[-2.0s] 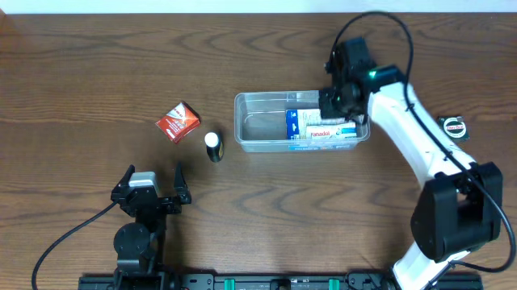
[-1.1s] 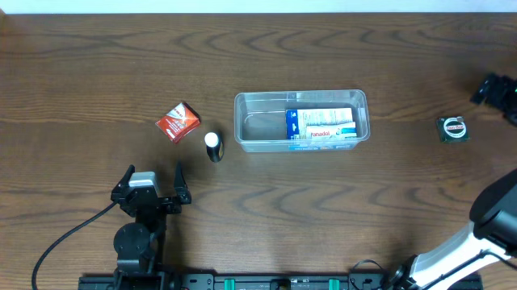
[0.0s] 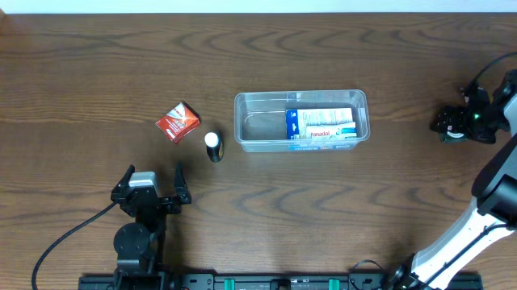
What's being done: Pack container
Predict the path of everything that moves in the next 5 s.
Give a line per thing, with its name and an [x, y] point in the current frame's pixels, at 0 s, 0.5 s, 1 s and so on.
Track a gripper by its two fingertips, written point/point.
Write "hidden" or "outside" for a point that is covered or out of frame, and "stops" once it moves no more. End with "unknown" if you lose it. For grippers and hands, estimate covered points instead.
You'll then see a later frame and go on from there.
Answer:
small dark green Zam-Buk box: [453, 129] [447, 128] [441, 126] [438, 126] [436, 126] [418, 115] [378, 74] [334, 91] [338, 100] [339, 107] [339, 113]
robot's right gripper: [432, 127]/[464, 135] [426, 127]/[455, 135] [418, 125]/[448, 127] [421, 125]/[445, 125] [423, 124]/[443, 125] [405, 111]/[426, 113] [356, 66]/[379, 64] [319, 91]/[341, 86] [322, 102]/[344, 98] [321, 114]/[342, 110] [326, 111]/[348, 108]

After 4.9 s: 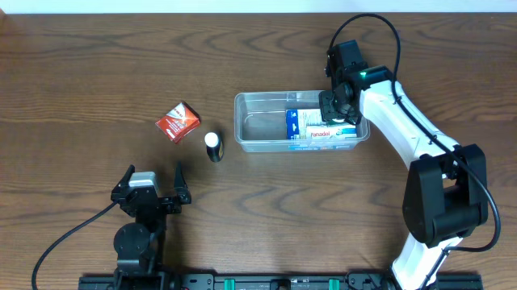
robot's left gripper: [134, 166]/[178, 163] [134, 166]/[178, 163] [134, 166]/[178, 163] [134, 166]/[178, 163] [134, 166]/[178, 163] [134, 166]/[178, 163] [134, 166]/[178, 163] [134, 166]/[178, 163] [135, 159]/[181, 161] [123, 127]/[173, 132] [130, 96]/[175, 101]
robot's right gripper: [326, 111]/[347, 108] [329, 109]/[350, 106] [327, 107]/[351, 105] [326, 115]/[353, 112] [325, 104]/[353, 101] [360, 84]/[400, 86] [427, 93]/[467, 107] [432, 94]/[472, 109] stops

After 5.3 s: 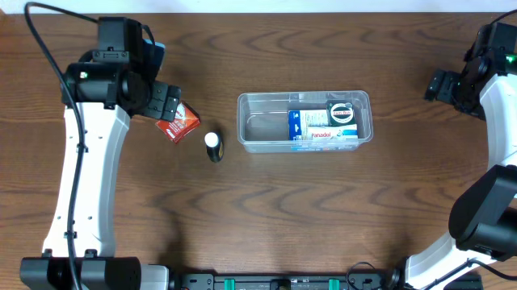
robot's left gripper: [123, 89]/[169, 102] [123, 92]/[162, 105] [139, 93]/[172, 106] [151, 87]/[179, 108] [155, 92]/[181, 112] [161, 104]/[185, 123] [169, 110]/[190, 131] [169, 113]/[190, 135] [170, 117]/[191, 138] [172, 116]/[193, 137] [177, 118]/[193, 134]

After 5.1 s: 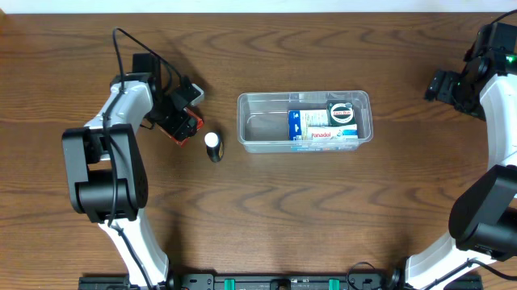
small red box: [182, 125] [183, 125] [183, 125] [185, 116] [200, 94] [215, 71] [274, 102] [284, 113] [281, 118] [279, 122] [277, 123]
robot's left gripper: [177, 116]/[194, 132] [181, 117]/[196, 133] [180, 116]/[196, 131] [178, 113]/[195, 125] [163, 64]/[184, 71] [204, 60]/[227, 61] [265, 92]/[286, 95] [275, 103]/[296, 106] [273, 109]/[293, 112] [269, 115]/[289, 117] [267, 115]/[287, 116]

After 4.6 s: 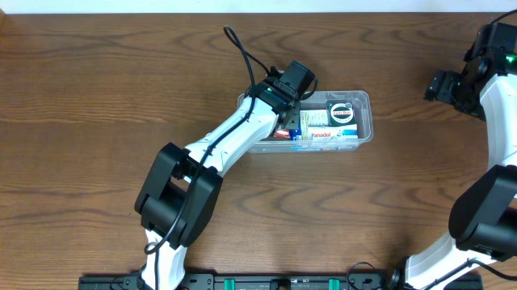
small red box: [279, 122] [277, 123] [275, 124] [275, 124] [274, 124] [273, 124] [272, 124] stops
robot's left gripper: [269, 115]/[288, 117] [267, 117]/[287, 117] [266, 120]/[285, 121] [263, 120]/[288, 122] [263, 120]/[289, 122] [264, 120]/[289, 122] [268, 117]/[279, 118] [275, 117]/[275, 117] [261, 113]/[261, 113] [251, 114]/[252, 114] [251, 119]/[252, 119]

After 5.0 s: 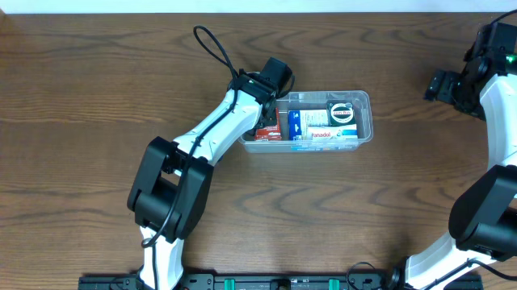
small red box: [268, 125] [270, 124] [273, 124] [276, 124] stops
robot's left gripper: [251, 119]/[252, 119] [253, 123]/[254, 123] [256, 123]/[257, 123] [265, 123]/[266, 123] [266, 118]/[267, 118] [266, 119]/[267, 119] [285, 121]/[286, 121] [284, 125]/[285, 125] [284, 127]/[285, 127] [284, 128]/[285, 128] [277, 108]/[278, 108]

